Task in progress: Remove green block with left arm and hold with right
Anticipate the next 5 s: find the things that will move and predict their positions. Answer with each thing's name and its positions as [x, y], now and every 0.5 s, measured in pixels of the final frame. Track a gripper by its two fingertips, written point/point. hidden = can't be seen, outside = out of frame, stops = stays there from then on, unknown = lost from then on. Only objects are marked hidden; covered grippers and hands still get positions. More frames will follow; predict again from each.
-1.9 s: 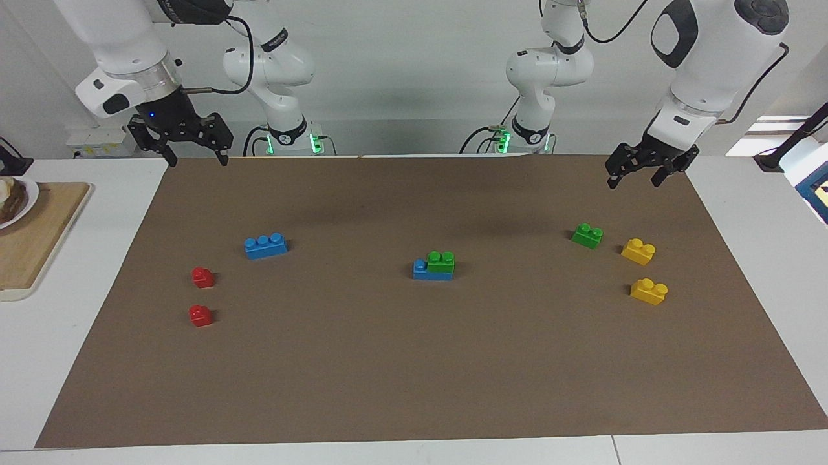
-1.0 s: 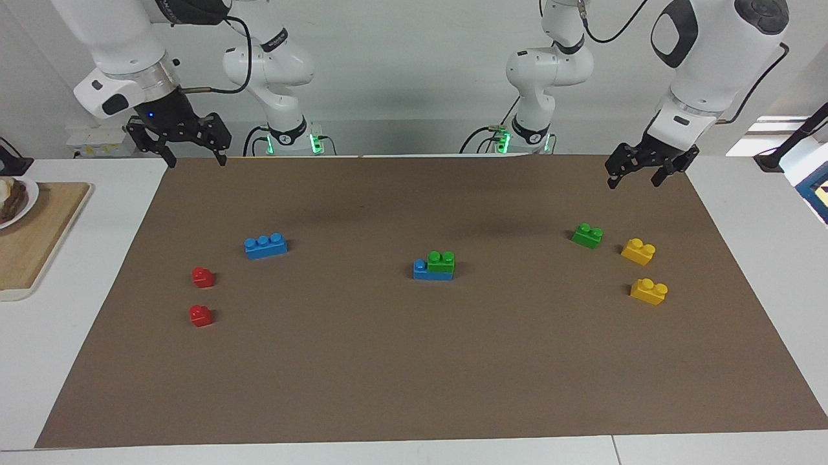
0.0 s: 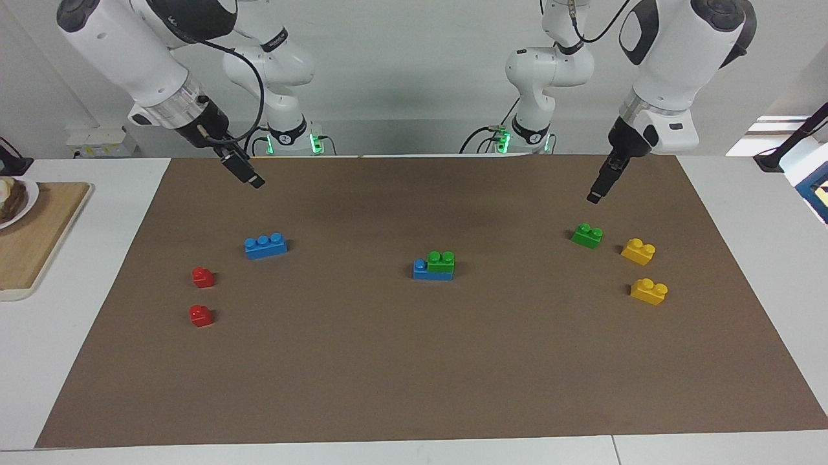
robot's left gripper: [595, 199]/[610, 174] [551, 206]/[551, 177] [501, 222]/[498, 191] [479, 245]/[473, 215] [463, 259]/[456, 228] [448, 264]/[442, 234] [449, 271]/[442, 241] stops
robot's right gripper: [244, 161]/[259, 184] [298, 186]/[303, 214] [346, 217]/[344, 249] [381, 231]/[378, 261] [388, 240]/[387, 269] [395, 249]/[393, 278] [409, 251]/[407, 279] [418, 252]/[416, 280] [418, 259]/[416, 286] stops

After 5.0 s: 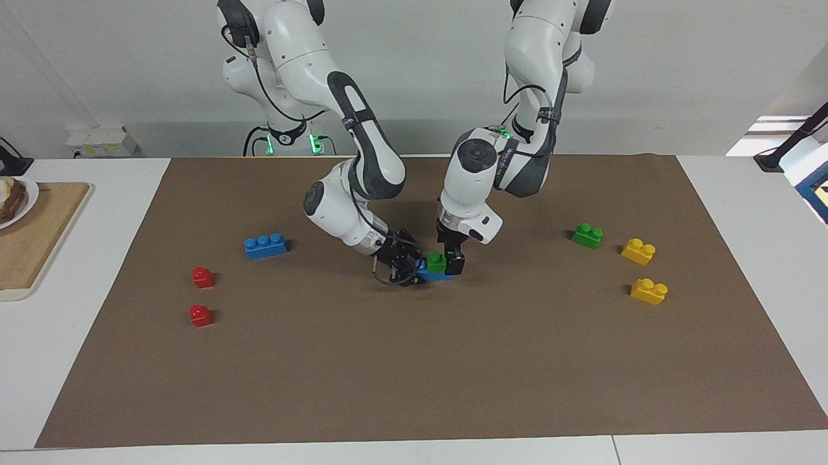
green block: [441, 262] [441, 264] [443, 263] [448, 255] [476, 233] [539, 242] [579, 251] [588, 267] [583, 274] stops
long blue block: [433, 270] [435, 271] [437, 273] [439, 273] [438, 273] [420, 274] [325, 270] [274, 277] [280, 284] [285, 286] [287, 286]
robot's left gripper: [449, 274]/[442, 244] [449, 274]/[442, 245] [448, 271]/[445, 260] [450, 266]/[448, 254] [478, 239]/[477, 228] [547, 252]/[550, 241] [591, 258]/[596, 248] [591, 274]/[594, 265] [583, 284]/[587, 274] [583, 284]/[586, 275] [579, 290]/[587, 269]
robot's right gripper: [423, 261]/[421, 282] [425, 267]/[424, 279] [428, 268]/[428, 279] [429, 268]/[428, 279] [429, 269]/[428, 280] [419, 273]/[419, 284] [312, 267]/[311, 280] [261, 276]/[260, 288] [274, 284]/[273, 296] [277, 283]/[277, 295] [279, 275]/[279, 301]

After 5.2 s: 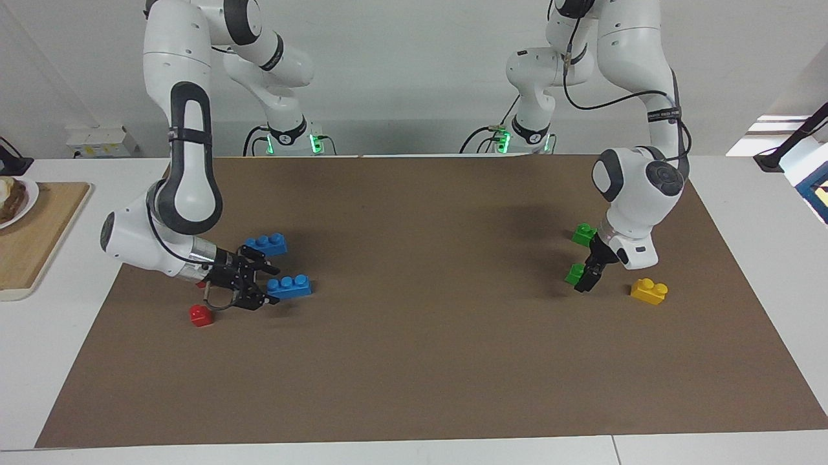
robot's left gripper: [584, 283]/[594, 258] [603, 248]/[623, 228] [617, 214]/[652, 205] [616, 195]/[655, 191] [618, 188]/[657, 184] stops
robot's right gripper: [274, 270]/[273, 299] [235, 253]/[238, 282] [184, 232]/[209, 250] [155, 183]/[201, 183] [163, 157]/[211, 154] [164, 158]/[212, 155] [163, 158]/[211, 156] [158, 159]/[208, 158] [163, 161]/[212, 160] [159, 165]/[208, 164] [159, 165]/[208, 165]

